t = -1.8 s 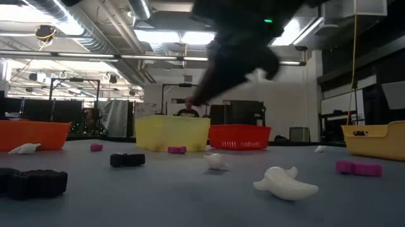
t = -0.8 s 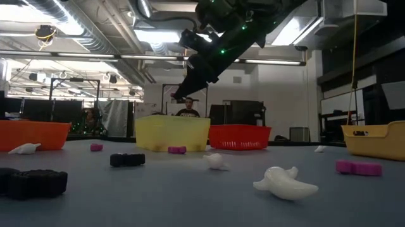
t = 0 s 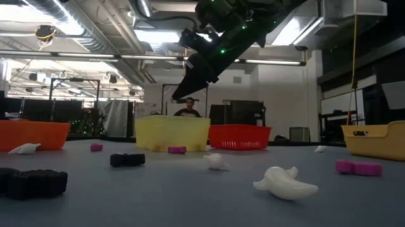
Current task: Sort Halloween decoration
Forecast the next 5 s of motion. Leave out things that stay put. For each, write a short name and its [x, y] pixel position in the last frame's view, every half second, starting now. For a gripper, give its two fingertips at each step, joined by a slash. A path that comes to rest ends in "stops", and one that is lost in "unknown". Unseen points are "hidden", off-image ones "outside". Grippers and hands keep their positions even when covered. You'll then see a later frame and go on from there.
white ghost figurine: [25, 149] [25, 149] [25, 149] [25, 149] [25, 149] [25, 149] [25, 149] hidden [15, 130] [57, 112] hidden
robot's left gripper: outside [68, 47]/[57, 37] [39, 92]/[24, 90] [36, 138]/[23, 141] [31, 152]/[19, 156] [29, 153]/[19, 156] [26, 154]/[21, 155] [25, 154]/[22, 155] [24, 147]/[20, 148] [70, 121]/[69, 120] [178, 56]/[179, 54]
robot's right gripper: [174, 93]/[178, 92] [173, 93]/[178, 94] [176, 95]/[177, 97] [168, 80]/[167, 85] [170, 70]/[166, 77] [170, 72]/[166, 77] [170, 72]/[166, 77] [170, 72]/[166, 77] [170, 72]/[166, 77] [185, 61]/[178, 69] [265, 25]/[245, 34]

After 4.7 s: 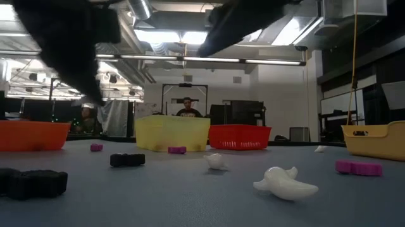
purple candy-shaped toy: [359, 168] [359, 168] [359, 168] [359, 168] [359, 168] [359, 168] [359, 168] [359, 168] [359, 168] [355, 168] [348, 169]
robot's left gripper: [105, 106]/[105, 105] [204, 47]/[206, 45] [225, 82]/[227, 81] [241, 96]/[245, 95] [238, 98]/[246, 95] [238, 98]/[246, 95] [238, 98]/[246, 95] [238, 98]/[246, 95] [238, 98]/[246, 95] [238, 98]/[247, 95] [240, 83]/[248, 80]
robot's right gripper: [213, 41]/[200, 51] [301, 25]/[278, 35] [325, 29]/[300, 39] [328, 23]/[301, 36] [335, 2]/[304, 24] [344, 41]/[315, 64] [389, 93]/[341, 104] [375, 175]/[334, 162] [375, 177]/[339, 166] [361, 173]/[352, 171] [356, 170]/[349, 168]

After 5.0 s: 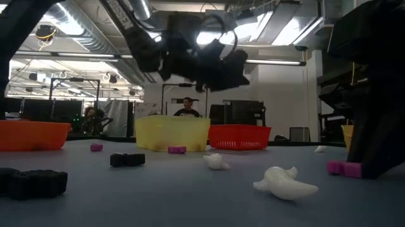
purple candy-shaped toy: [348, 169] [299, 136] [217, 100] [203, 94] [192, 92] [189, 95] hidden hidden hidden hidden hidden
robot's left gripper: [240, 83]/[248, 80] [237, 36]/[243, 31] outside outside outside outside [153, 18]/outside [139, 93]/[137, 83] [127, 150]/[125, 153] [125, 170]/[124, 176] [123, 173]/[123, 177]
robot's right gripper: [356, 170]/[349, 168] [306, 138]/[302, 137] [222, 101]/[223, 101] [197, 87]/[198, 88] [192, 91]/[193, 91] [192, 94]/[193, 95] [192, 94]/[193, 95] [190, 92]/[195, 96] stops

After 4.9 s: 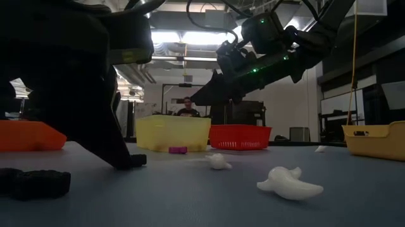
black candy-shaped toy: [130, 161] [132, 160] [137, 160] [169, 145] [195, 120] [221, 95] [224, 96] [227, 97] [229, 98] [258, 102] [339, 106]
robot's left gripper: [123, 172]/[123, 177] [123, 174]/[123, 176] [135, 168]/[135, 170] [164, 151]/[166, 152] [209, 108]/[212, 108] [215, 99]/[218, 98] [221, 101]/[224, 100] [221, 101]/[224, 99] [221, 101]/[225, 100] [219, 106]/[227, 103] [219, 107]/[227, 103]
robot's right gripper: [191, 95]/[196, 99] [191, 94]/[194, 99] [202, 68]/[193, 81] [214, 53]/[198, 70] [223, 56]/[205, 73] [232, 75]/[213, 91] [230, 75]/[212, 91] [225, 86]/[220, 90] [225, 87]/[221, 90] [255, 92]/[250, 96] [342, 97]/[337, 100]

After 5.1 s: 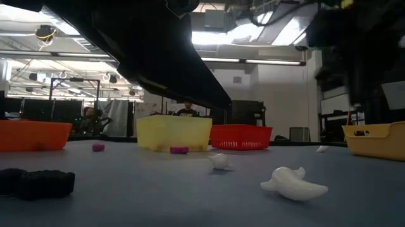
robot's right gripper: [359, 97]/[355, 99] [390, 100]/[387, 100] [391, 100]/[388, 101] [396, 100]/[382, 102] [397, 100]/[381, 102] [397, 99]/[380, 102] [324, 86]/[315, 85] [307, 98]/[305, 96] [317, 129]/[308, 126] [325, 148]/[315, 143] [321, 149]/[311, 144]

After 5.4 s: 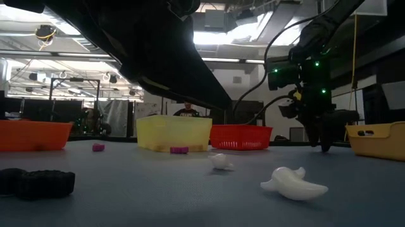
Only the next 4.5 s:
white ghost figurine: hidden hidden hidden hidden [321, 149] [321, 149] [316, 140] [310, 130] [303, 119] hidden
robot's right gripper: [323, 149]/[313, 144] [321, 148]/[314, 145] [321, 148]/[314, 145] [318, 147]/[313, 144] [322, 148]/[318, 145] [322, 151]/[318, 148] [321, 150]/[319, 149] [322, 148]/[320, 147] [310, 125]/[308, 125] [257, 101]/[256, 101]

